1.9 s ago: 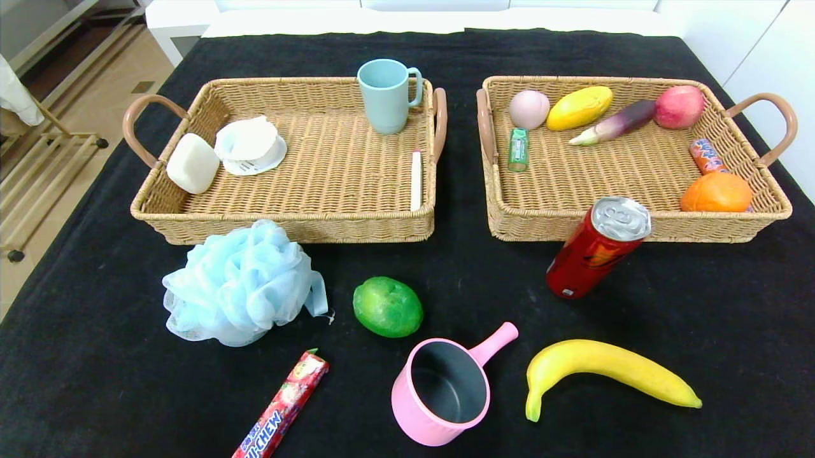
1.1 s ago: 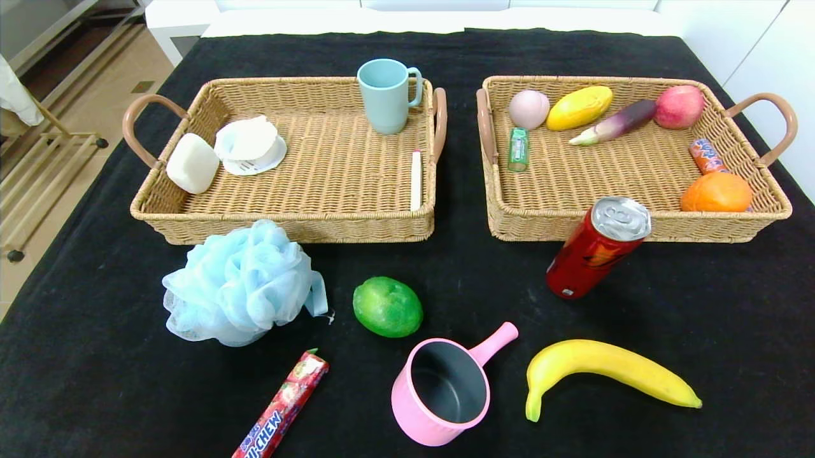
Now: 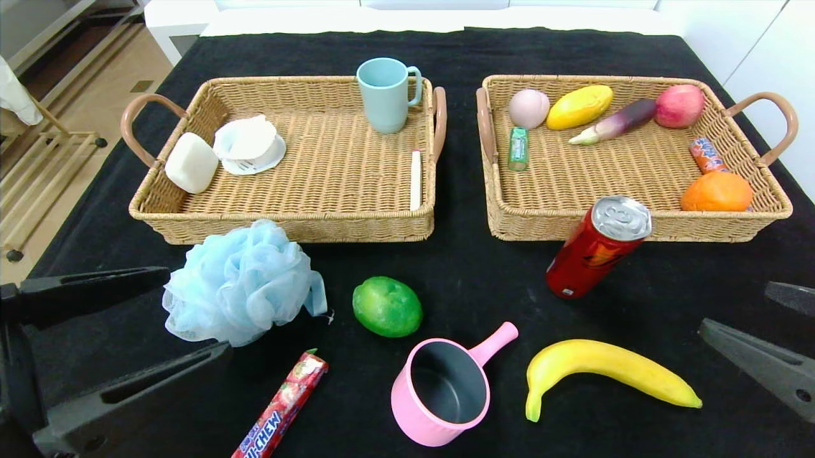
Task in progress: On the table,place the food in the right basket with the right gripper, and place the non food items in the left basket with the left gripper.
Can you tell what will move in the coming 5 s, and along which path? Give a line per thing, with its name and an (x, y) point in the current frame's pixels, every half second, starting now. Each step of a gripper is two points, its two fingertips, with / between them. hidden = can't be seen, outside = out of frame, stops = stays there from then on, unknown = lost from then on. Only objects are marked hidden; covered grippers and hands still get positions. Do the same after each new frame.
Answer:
red soda can: (597, 248) (597, 248) (597, 248) (597, 248) (597, 248) (597, 248) (595, 247) (594, 247) (598, 250) (621, 218) (638, 137)
robot's left gripper: (162, 269)/(219, 341) (191, 277)/(249, 344) (198, 278)/(256, 343) (196, 279)/(254, 344) (186, 277)/(244, 347) (177, 273)/(236, 344) (176, 272)/(234, 345) (173, 273)/(231, 347) stops
robot's right gripper: (713, 320)/(777, 287) (658, 339)/(722, 301) (627, 322)/(696, 290) (596, 289)/(668, 270) (572, 262)/(643, 249) (555, 255)/(625, 244) (553, 253)/(612, 244) (567, 252)/(608, 247) (569, 254)/(609, 248) (593, 233)/(637, 223) (607, 151)/(654, 147)

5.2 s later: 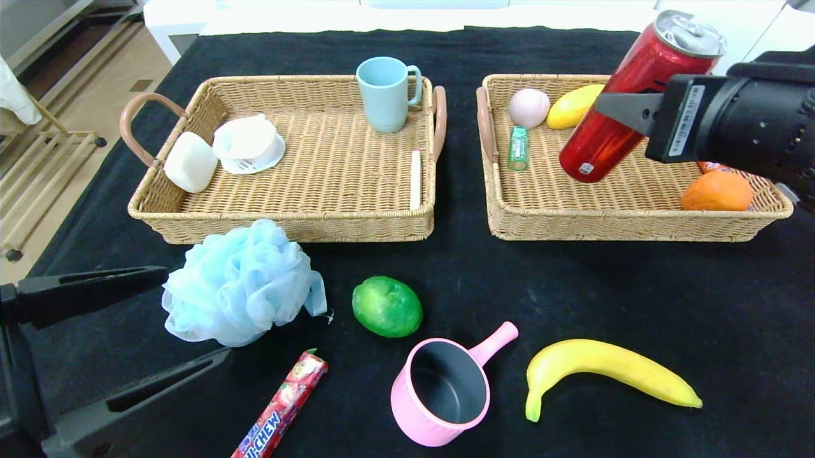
red soda can: (642, 97) (605, 101) (580, 105) (573, 113) (564, 122) stops
robot's right gripper: (605, 108)/(652, 107) (575, 97)/(618, 97) (558, 105)/(597, 105) (551, 111)/(588, 111) (548, 110)/(604, 109) (574, 131)/(644, 124) (676, 297)/(739, 249) (674, 405)/(712, 327) (632, 398)/(662, 321) (607, 386)/(638, 313) (596, 394)/(625, 321)

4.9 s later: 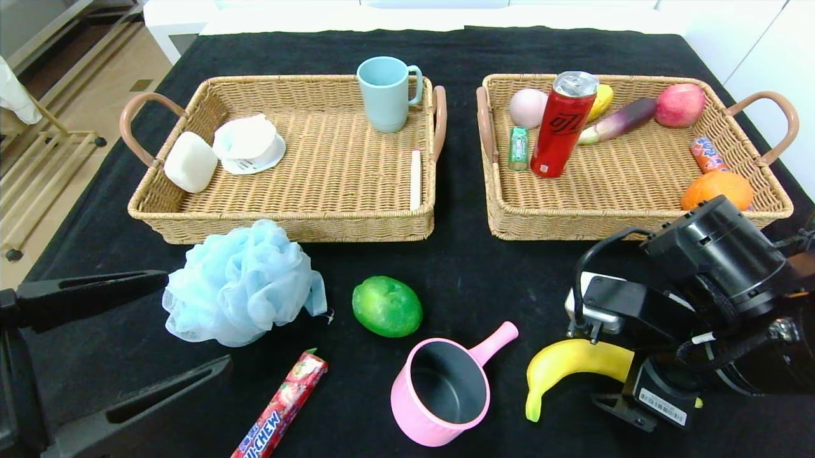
yellow banana: (606, 370) (606, 370) (605, 367) (609, 355) (627, 323) (675, 269) (699, 197) (689, 137) (674, 105) (658, 114) (619, 148)
robot's right gripper: (597, 392)/(626, 320) (601, 380)/(617, 340) (605, 373)/(615, 348) (605, 369)/(616, 344) (624, 336)/(641, 313) (681, 292)/(704, 275) (696, 216)/(724, 209) (689, 146)/(718, 145) (670, 113)/(698, 114) (658, 119)/(688, 120) (647, 117)/(706, 120)

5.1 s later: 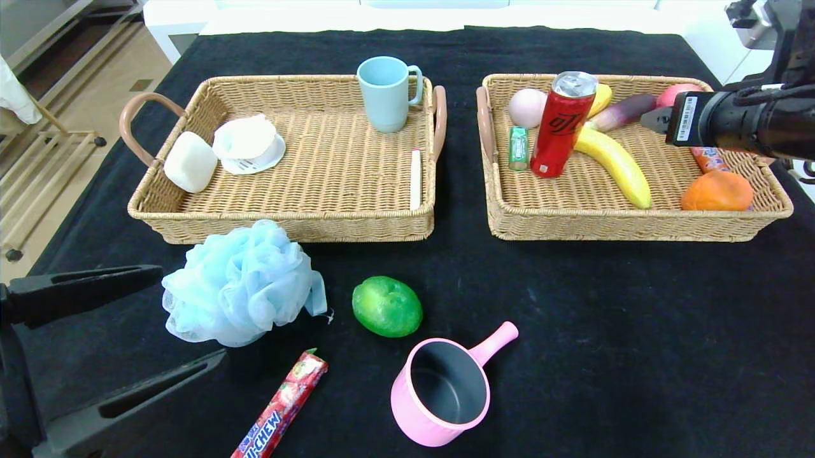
robot's left gripper: (159, 269)/(218, 351) (161, 271)/(220, 354) (163, 273)/(222, 355) (161, 273)/(221, 354) (135, 265)/(202, 337) (129, 265)/(204, 327) (114, 265)/(195, 317) (152, 247)/(237, 279) (196, 257)/(273, 285) (216, 267)/(289, 293) (234, 277)/(283, 294)
robot's right gripper: (647, 118)/(710, 120) (642, 155)/(718, 150) (625, 232)/(703, 200) (624, 371)/(669, 289) (618, 411)/(649, 306) (651, 444)/(672, 338) (695, 446)/(711, 331) (699, 445)/(716, 330) (697, 438)/(716, 327) (693, 438)/(713, 328) (691, 433)/(712, 326)

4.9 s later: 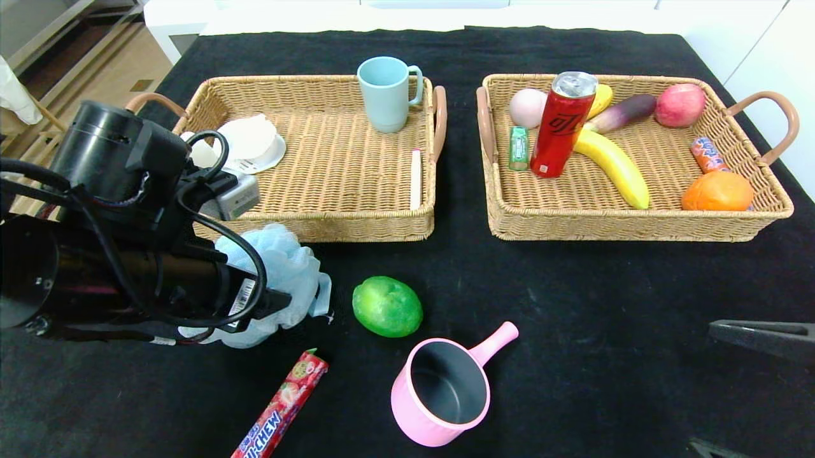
light blue bath pouf: (253, 288) (260, 288) (260, 285) (242, 259) (214, 202) (220, 135) (254, 105) (278, 105) (288, 139) (296, 160) (303, 162)
robot's left gripper: (231, 275)/(286, 295) (253, 284)/(263, 288) (254, 284)/(264, 288) (223, 266)/(235, 271) (181, 209)/(195, 213) (192, 136)/(205, 138) (238, 96)/(250, 97) (270, 109)/(280, 111) (260, 115)/(300, 120) (247, 111)/(308, 120) (229, 102)/(304, 114)

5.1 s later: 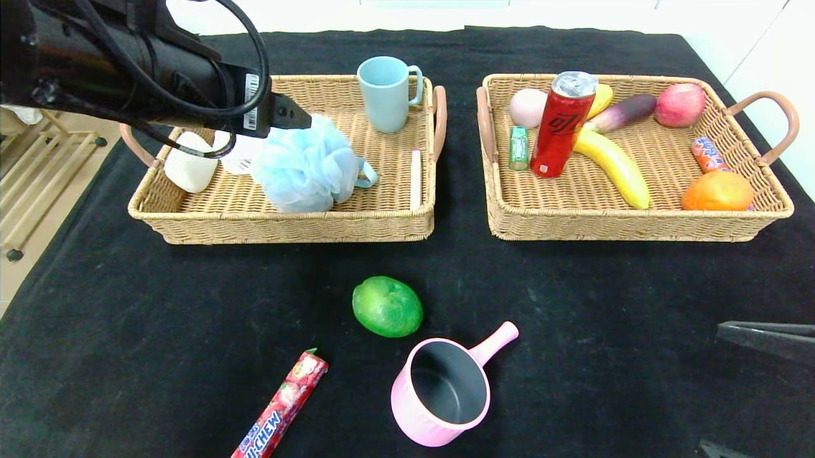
pink saucepan: (444, 388) (444, 388) (444, 388) (444, 388) (444, 388) (444, 388) (444, 388) (444, 388) (442, 390) (427, 402) (425, 405)
robot's left gripper: (227, 100)/(304, 113) (207, 104)/(294, 122) (242, 177)/(329, 200) (310, 265)/(404, 288) (344, 327)/(440, 364) (365, 347)/(460, 393) (359, 358)/(455, 399) (374, 368)/(467, 413) (379, 372)/(471, 416) (379, 371)/(470, 414) (371, 370)/(463, 410)
robot's right gripper: (701, 436)/(721, 327) (698, 438)/(718, 330) (685, 442)/(706, 335) (685, 449)/(704, 340) (687, 447)/(706, 338) (690, 441)/(711, 333) (700, 442)/(720, 331) stops

